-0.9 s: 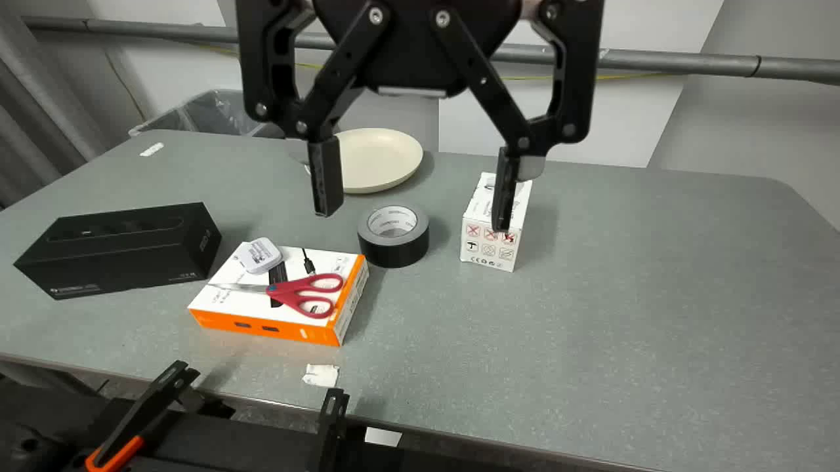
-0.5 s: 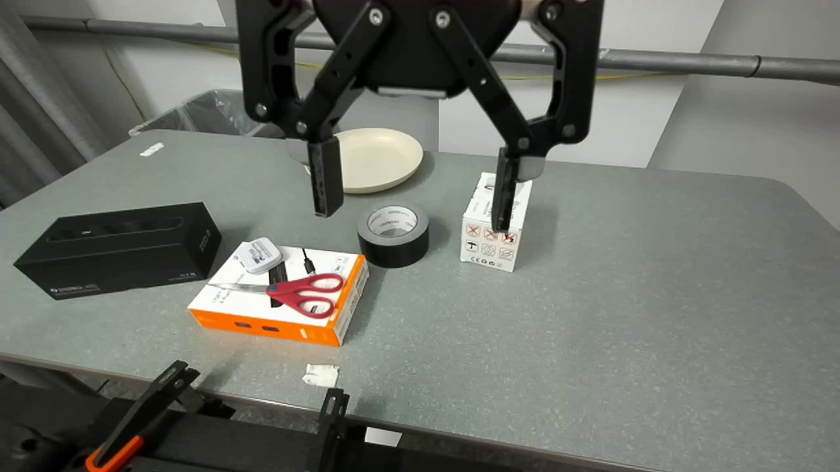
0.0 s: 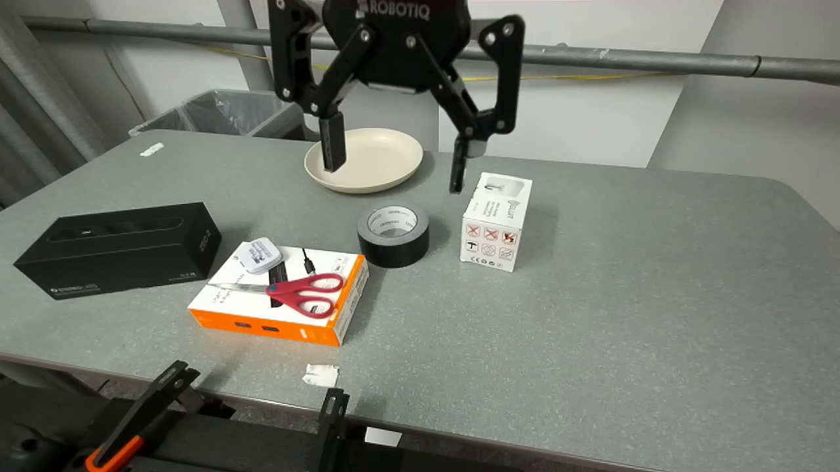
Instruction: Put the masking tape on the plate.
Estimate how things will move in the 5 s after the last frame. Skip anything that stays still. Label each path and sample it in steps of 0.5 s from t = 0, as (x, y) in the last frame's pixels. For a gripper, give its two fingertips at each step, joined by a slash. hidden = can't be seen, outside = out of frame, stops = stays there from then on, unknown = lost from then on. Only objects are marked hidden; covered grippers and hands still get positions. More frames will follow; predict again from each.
black tape roll: (392, 235) (392, 235) (392, 235) (392, 235) (392, 235) (394, 235) (396, 205) (392, 159) (382, 142) (363, 138) (350, 138)
black robot gripper: (335, 168)/(455, 191) (348, 183)/(427, 199) (353, 184)/(429, 198) (375, 207)/(439, 221) (390, 224)/(441, 238) (406, 236)/(438, 247) (414, 205)/(431, 212) (411, 155)/(428, 163) (402, 138)/(419, 145) (381, 134)/(397, 141) (364, 135)/(377, 141)

